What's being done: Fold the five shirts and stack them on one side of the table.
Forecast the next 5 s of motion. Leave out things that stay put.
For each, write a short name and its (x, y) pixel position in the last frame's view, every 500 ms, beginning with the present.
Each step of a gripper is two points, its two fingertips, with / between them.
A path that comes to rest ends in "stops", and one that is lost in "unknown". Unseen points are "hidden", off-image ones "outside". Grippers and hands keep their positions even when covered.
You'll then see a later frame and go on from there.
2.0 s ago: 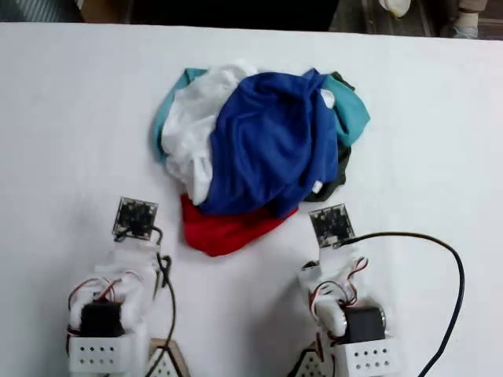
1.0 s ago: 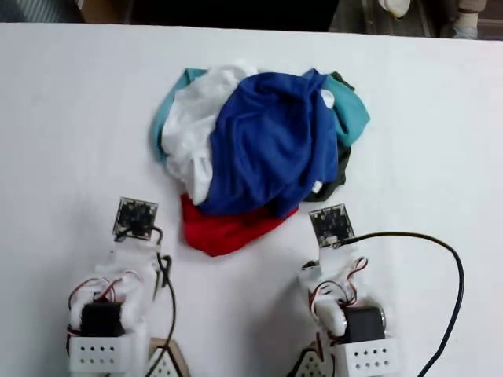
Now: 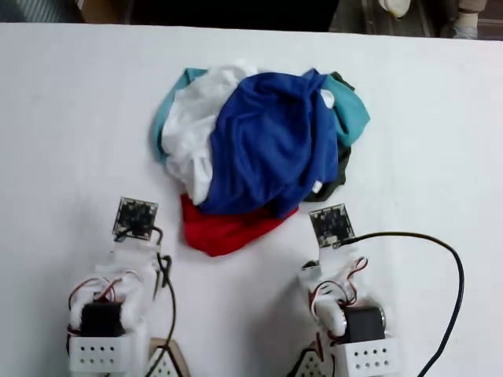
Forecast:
blue shirt: (271, 144) (271, 144) (271, 144) (271, 144) (271, 144) (271, 144) (271, 144) (271, 144) (271, 145) (266, 156) (130, 157)
white shirt: (226, 128) (226, 128) (226, 128) (226, 128) (226, 128) (226, 128) (226, 128) (226, 128) (226, 128) (234, 130) (130, 118)
red shirt: (234, 182) (234, 182) (234, 182) (234, 182) (234, 182) (234, 182) (234, 182) (234, 182) (234, 182) (233, 183) (224, 174)
left gripper: (141, 263)/(151, 265) (137, 253)/(154, 253) (132, 242)/(158, 241) (113, 225)/(146, 221) (71, 200)/(111, 190) (79, 171)/(116, 172) (134, 135)/(168, 141) (203, 137)/(238, 148) (219, 128)/(252, 137) (233, 156)/(240, 159) (74, 145)/(82, 145)
right gripper: (307, 265)/(315, 263) (300, 266)/(309, 264) (294, 267)/(303, 264) (304, 253)/(313, 251) (338, 217)/(347, 216) (359, 186)/(367, 186) (366, 163)/(376, 163) (362, 174)/(372, 174) (379, 179)/(388, 179) (384, 181)/(394, 181) (384, 181)/(394, 181)

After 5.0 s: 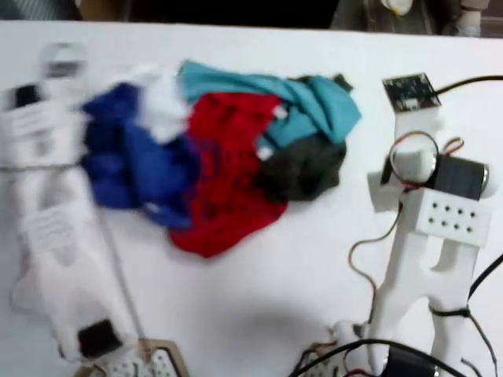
blue shirt: (130, 157) (43, 181) (27, 191) (28, 192) (28, 192) (28, 193) (29, 193) (30, 193) (28, 196) stops
white shirt: (130, 118) hidden (4, 258) (4, 258) (4, 258) hidden hidden hidden (4, 258) stops
red shirt: (224, 174) (221, 174) (221, 174) (221, 174) (210, 178) (141, 190) (59, 204) (18, 194) (66, 156) (78, 149) (68, 154)
teal shirt: (248, 116) (248, 116) (248, 116) (248, 116) (248, 116) (247, 116) (246, 116) (245, 116) (245, 116) (246, 116) (204, 124)
left gripper: (74, 145)/(82, 145) outside (83, 126)/(137, 122) (181, 156)/(223, 168) (210, 172)/(223, 178) outside outside outside (102, 88)/(155, 88) (154, 121)/(192, 124) (119, 129)/(142, 130)
right gripper: (384, 181)/(394, 181) (384, 180)/(393, 180) (373, 184)/(382, 184) (400, 189)/(409, 190) (408, 191)/(417, 191) (390, 190)/(400, 190) (368, 189)/(378, 189) (346, 192)/(355, 191) (338, 199)/(347, 197) (365, 202)/(375, 201) (373, 202)/(382, 202)

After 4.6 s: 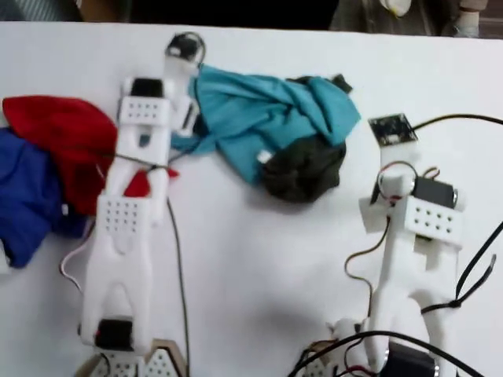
blue shirt: (28, 197) (25, 200) (24, 203) hidden hidden hidden (5, 263) (5, 263) (5, 263) (5, 263) hidden
red shirt: (79, 149) (65, 156) (55, 161) hidden hidden hidden hidden hidden hidden hidden hidden
teal shirt: (247, 116) (194, 126) (142, 137) (99, 156) (56, 174) (22, 191) (24, 201) stops
dark olive shirt: (283, 130) (283, 130) (283, 130) (283, 130) (283, 130) (283, 130) (283, 130) (283, 130) (277, 140) (270, 150) (232, 179)
left gripper: (167, 130)/(201, 134) (107, 129)/(127, 129) (60, 128)/(68, 126) outside outside outside (71, 145)/(127, 137) (63, 179)/(116, 174) (63, 178)/(115, 174) (63, 178)/(115, 173) (55, 176)/(108, 169)
right gripper: (373, 202)/(382, 202) (373, 202)/(382, 202) (371, 202)/(380, 202) (359, 201)/(369, 201) (347, 201)/(357, 200) (328, 188)/(341, 185) (279, 127)/(307, 118) (255, 138)/(287, 127) (260, 149)/(281, 142) (265, 159)/(275, 156) (236, 187)/(244, 183)

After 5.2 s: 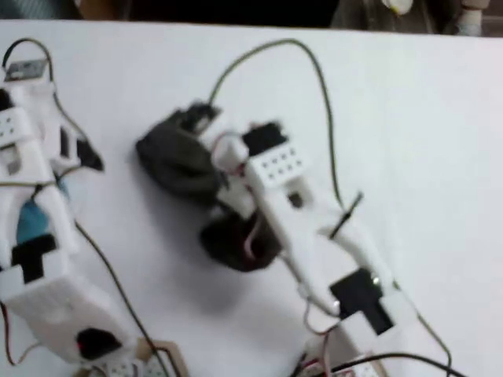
dark olive shirt: (222, 190) (221, 190) (220, 190) (220, 190) (220, 190) (220, 191) (230, 192) (245, 202) (251, 203) stops
left gripper: (51, 177)/(104, 170) (52, 178)/(105, 171) (55, 181)/(107, 175) (64, 192)/(114, 188) (78, 193)/(114, 191) (88, 181)/(99, 180) (88, 179)/(97, 178) (97, 178)/(107, 177) (181, 203)/(189, 205) (183, 210)/(190, 212) (184, 218)/(192, 220)
right gripper: (229, 203)/(237, 198) (216, 160)/(237, 150) (206, 132)/(237, 118) (203, 154)/(231, 138) (190, 151)/(213, 137) (193, 157)/(203, 150) (221, 134)/(229, 130) (266, 143)/(275, 139) (329, 224)/(340, 221) (326, 220)/(342, 216) (323, 217)/(344, 210)

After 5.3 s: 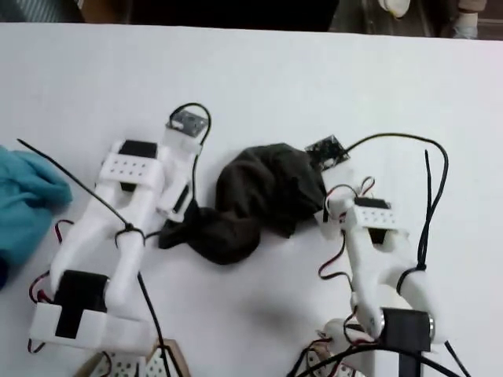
dark olive shirt: (251, 203) (251, 203) (251, 203) (251, 203) (252, 203) (253, 203) (253, 202) (252, 202) (251, 201) (277, 195) (329, 191)
left gripper: (186, 222)/(193, 224) (186, 222)/(193, 224) (186, 222)/(193, 224) (186, 222)/(193, 224) (186, 222)/(193, 224) (186, 222)/(193, 224) (179, 220)/(187, 221) (172, 218)/(180, 219) (165, 215)/(173, 217) (158, 173)/(167, 174) (212, 209)/(244, 229)
right gripper: (321, 214)/(346, 207) (321, 204)/(341, 198) (322, 213)/(337, 208) (325, 217)/(336, 213) (310, 228)/(339, 218) (312, 226)/(336, 218) (323, 209)/(342, 203) (334, 191)/(348, 187) (345, 174)/(354, 171) (402, 126)/(410, 125) (437, 81)/(446, 80)

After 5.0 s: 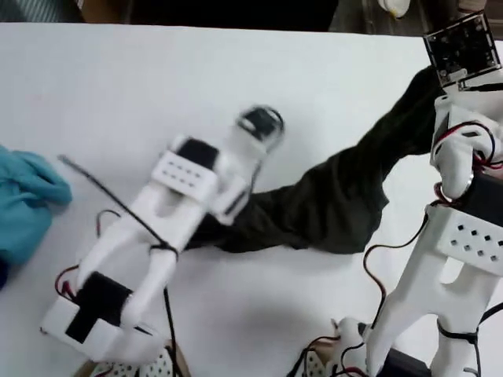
dark olive shirt: (329, 191) (340, 190) (297, 142) (277, 134) (277, 187) (273, 192) (275, 191) (278, 189) (279, 188) (277, 184) (273, 179)
left gripper: (212, 209)/(244, 229) (230, 236)/(239, 243) (166, 163)/(174, 166) (120, 147)/(130, 148) (124, 182)/(149, 188) (148, 178)/(181, 190) (158, 182)/(191, 197) (163, 190)/(196, 207) (179, 213)/(211, 235) (189, 203)/(210, 219) (189, 171)/(196, 175)
right gripper: (437, 81)/(446, 80) (454, 88)/(464, 88) (443, 75)/(453, 75) (442, 72)/(452, 71) (417, 119)/(426, 119) (398, 143)/(407, 142) (401, 145)/(410, 144) (409, 141)/(419, 140) (413, 139)/(422, 139) (410, 143)/(419, 143) (406, 148)/(416, 148)

